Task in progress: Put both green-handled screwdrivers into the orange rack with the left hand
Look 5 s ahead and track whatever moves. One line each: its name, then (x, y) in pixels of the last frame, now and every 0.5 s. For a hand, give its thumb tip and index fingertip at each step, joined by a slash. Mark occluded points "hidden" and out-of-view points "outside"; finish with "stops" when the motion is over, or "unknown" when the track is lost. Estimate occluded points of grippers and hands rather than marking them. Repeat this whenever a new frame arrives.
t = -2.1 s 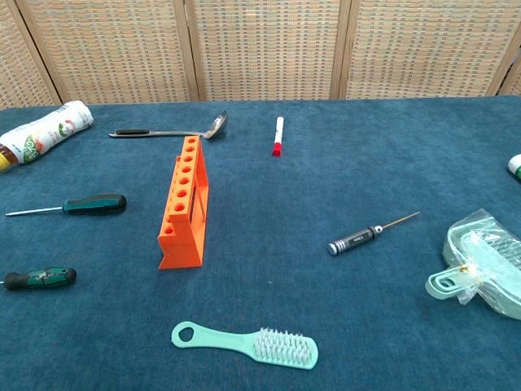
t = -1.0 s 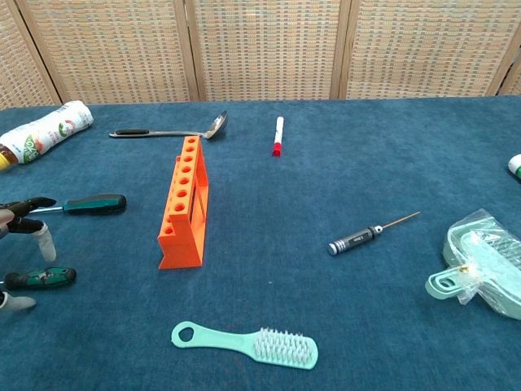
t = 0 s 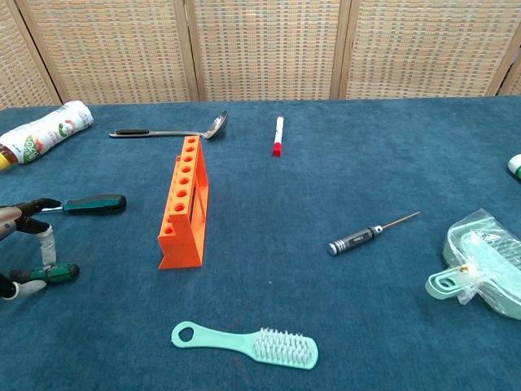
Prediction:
green and black screwdriver with contoured handle: (37, 275) (38, 264) (39, 205) (75, 93) (153, 85) (173, 113) (180, 128) (181, 150) (182, 168) (181, 176) (184, 183)
left five-fingered robot hand: (44, 283)/(50, 264) (44, 271)/(49, 251) (46, 207)/(47, 181) (71, 78)/(54, 36) (149, 61)/(137, 32) (171, 94)/(162, 65) (179, 109)/(170, 80) (181, 132)/(174, 105) (184, 154)/(176, 126) (181, 162)/(174, 134) (166, 162)/(170, 123)

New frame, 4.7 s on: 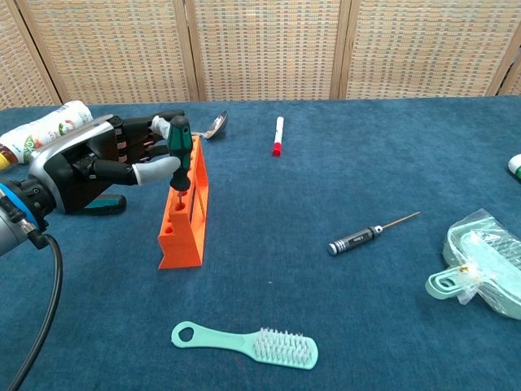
green and black screwdriver with contoured handle: (181, 176) (185, 188) (188, 193) stops
green and black screwdriver with ribbed handle: (72, 208) (72, 208) (72, 208) (72, 208) (72, 208) (69, 203) (63, 150) (54, 59) (109, 44) (145, 58) (166, 68)
left five-fingered robot hand: (178, 163)/(172, 134) (158, 161)/(169, 115) (115, 157)/(133, 94) (77, 187)/(95, 135) (86, 213)/(99, 182) (95, 207)/(102, 187) (72, 143)/(69, 116) (37, 37)/(23, 0) (88, 6)/(83, 0) (129, 18)/(120, 0) (153, 28)/(144, 5)

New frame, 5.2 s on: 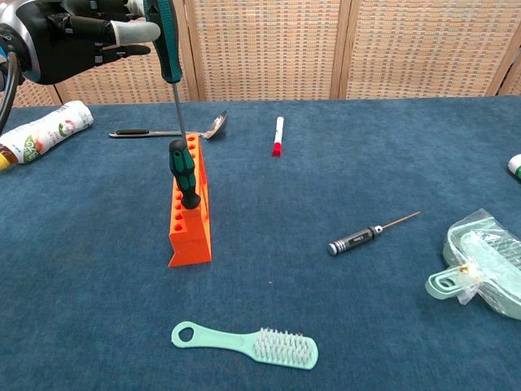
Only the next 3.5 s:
green and black screwdriver with ribbed handle: (171, 72) (174, 77) (178, 84) (180, 113) (182, 135) (185, 147) stops
left five-fingered robot hand: (159, 32)/(150, 8) (164, 38)/(156, 17) (169, 50)/(160, 30) (169, 86)/(161, 63) (169, 113)/(161, 88) (172, 127)/(164, 103) (163, 119)/(171, 98) (114, 106)/(116, 37)

